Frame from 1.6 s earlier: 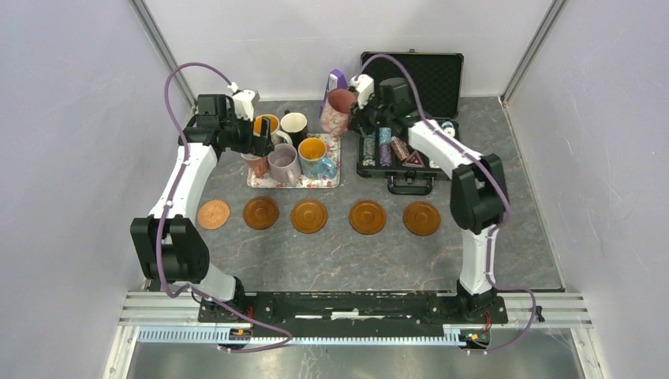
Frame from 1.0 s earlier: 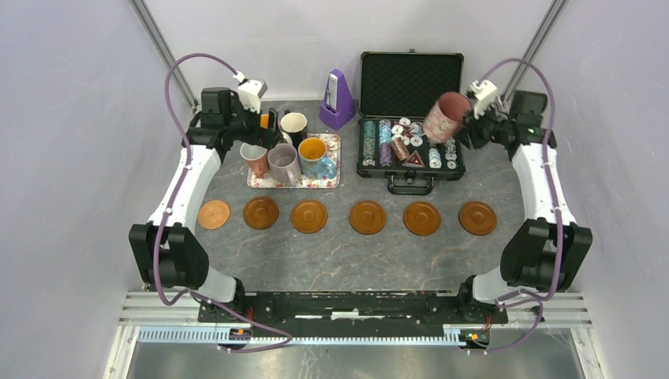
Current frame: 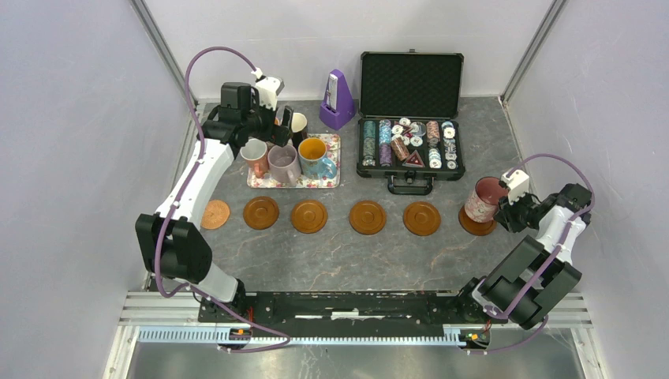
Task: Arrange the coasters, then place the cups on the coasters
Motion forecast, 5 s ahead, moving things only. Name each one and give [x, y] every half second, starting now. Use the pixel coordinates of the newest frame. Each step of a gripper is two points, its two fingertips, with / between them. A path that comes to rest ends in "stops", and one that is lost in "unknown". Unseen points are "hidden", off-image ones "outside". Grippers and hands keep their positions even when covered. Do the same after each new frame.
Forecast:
robot's left gripper: [265, 123]/[292, 133] [264, 127]/[290, 137] [263, 126]/[290, 136] [264, 126]/[290, 136] [265, 130]/[292, 140] [265, 123]/[292, 133] [240, 128]/[268, 130] [234, 135]/[263, 137] stops
robot's right gripper: [494, 215]/[499, 211] [492, 223]/[497, 219] [491, 225]/[499, 219] [493, 231]/[508, 217] [500, 218]/[519, 194] [458, 182]/[474, 156] [373, 170]/[384, 145] [330, 172]/[339, 151] [322, 169]/[329, 157] [324, 167]/[326, 162] [329, 171]/[332, 166]

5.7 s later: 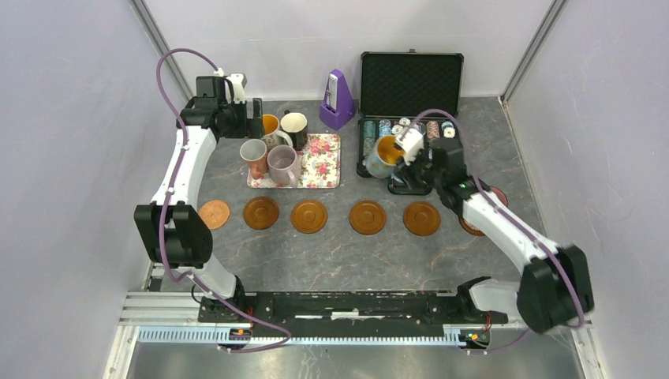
blue mug with orange interior: [385, 157] [416, 192] [422, 199] [425, 205] stops
robot's left gripper: [235, 132]/[264, 132] [240, 133]/[267, 132] [240, 133]/[267, 132] [240, 135]/[267, 134] [240, 135]/[267, 134] [240, 135]/[267, 134] [240, 135]/[267, 134] [240, 134]/[267, 133] [234, 125]/[261, 122] [227, 133]/[253, 130] [221, 142]/[248, 137]
robot's right gripper: [393, 172]/[397, 167] [424, 207]/[429, 203] [431, 215]/[436, 211] [433, 221]/[438, 217] [434, 222]/[439, 218] [433, 222]/[439, 218] [428, 221]/[444, 211] [424, 207]/[447, 187] [386, 162]/[404, 138] [306, 167]/[321, 146] [285, 179]/[296, 164]

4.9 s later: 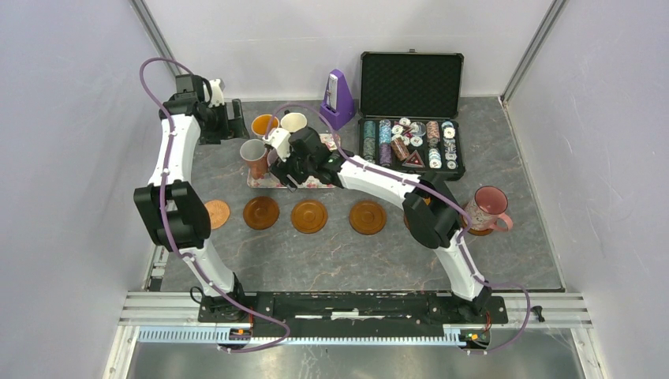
lilac mug: [283, 164] [281, 164] [279, 164] [289, 167] [293, 168] [309, 173] [312, 196] [311, 208] [307, 210] stops
robot's left gripper: [221, 141]/[248, 136] [217, 142]/[244, 136] [212, 142]/[238, 135] [211, 142]/[237, 135] [211, 142]/[237, 136] [210, 143]/[237, 136] [209, 145]/[237, 139] [211, 149]/[238, 143] stops
robot's right gripper: [283, 181]/[296, 162] [290, 179]/[296, 171] [293, 175]/[297, 171] [303, 177]/[307, 173] [306, 175]/[309, 171] [318, 178]/[322, 174] [324, 214]/[329, 210] [324, 220]/[328, 217] [318, 221]/[323, 218] [312, 219]/[320, 213] [302, 225]/[320, 208]

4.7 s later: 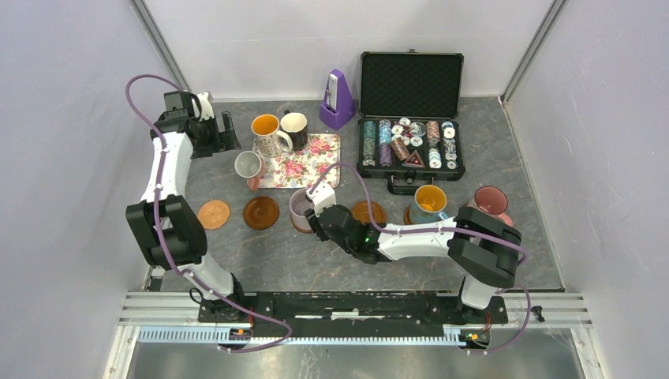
white patterned mug with orange interior: [269, 134] [269, 134] [269, 134] [269, 134] [269, 135] [272, 139] [279, 144] [285, 150] [289, 153] stops
robot's left gripper: [212, 153]/[239, 147] [212, 148]/[239, 144] [221, 117]/[244, 116] [247, 110]/[266, 105] [261, 118]/[276, 110] [268, 128]/[280, 119] [277, 131]/[290, 123] [287, 137]/[300, 130] [293, 141]/[307, 135] stops
robot's right gripper: [309, 220]/[320, 212] [298, 223]/[320, 200] [315, 186]/[333, 161] [325, 173]/[342, 149] [329, 167]/[346, 142] [324, 163]/[340, 139] [321, 162]/[337, 138] [318, 160]/[334, 138] [305, 162]/[320, 141] [301, 169]/[314, 152] [301, 165]/[311, 151]

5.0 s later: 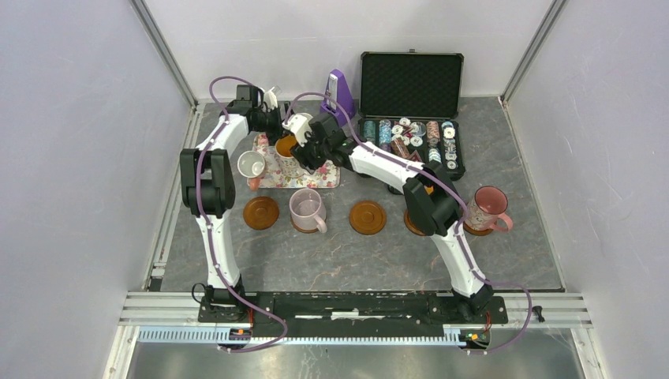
white patterned mug with orange interior: [290, 155] [289, 157] [294, 157] [313, 155] [351, 161] [363, 193] [370, 206] stops
robot's left gripper: [293, 142]/[308, 135] [292, 142]/[308, 135] [288, 133]/[304, 126] [279, 122]/[297, 114] [274, 114]/[294, 108] [272, 121]/[292, 115] [272, 127]/[292, 121] [272, 131]/[292, 125] [272, 136]/[292, 129] [271, 135]/[291, 128] [257, 132]/[280, 131]
robot's right gripper: [301, 166]/[310, 153] [305, 168]/[308, 163] [310, 171]/[313, 166] [324, 161]/[328, 157] [363, 181]/[368, 177] [373, 212]/[378, 208] [379, 224]/[384, 221] [376, 225]/[382, 222] [366, 225]/[380, 217] [366, 227]/[382, 217] [364, 232]/[388, 214]

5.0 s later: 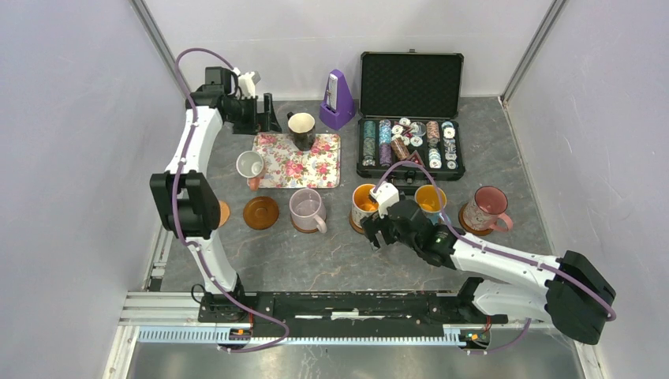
small salmon mug with white interior: [251, 166] [251, 166] [251, 166] [251, 166] [251, 166] [251, 165] [236, 165] [205, 175] [203, 197] stops
robot's left gripper: [257, 132]/[280, 131] [211, 147]/[235, 151] [221, 171]/[238, 180] [236, 192]/[256, 192] [249, 184]/[268, 183] [255, 183]/[265, 182] [246, 179]/[249, 178] [212, 203]/[216, 201] [212, 218]/[215, 215] stops
robot's right gripper: [364, 232]/[388, 214] [361, 210]/[386, 189] [365, 180]/[390, 161] [368, 176]/[394, 158] [368, 177]/[394, 158] [369, 177]/[395, 159] stops

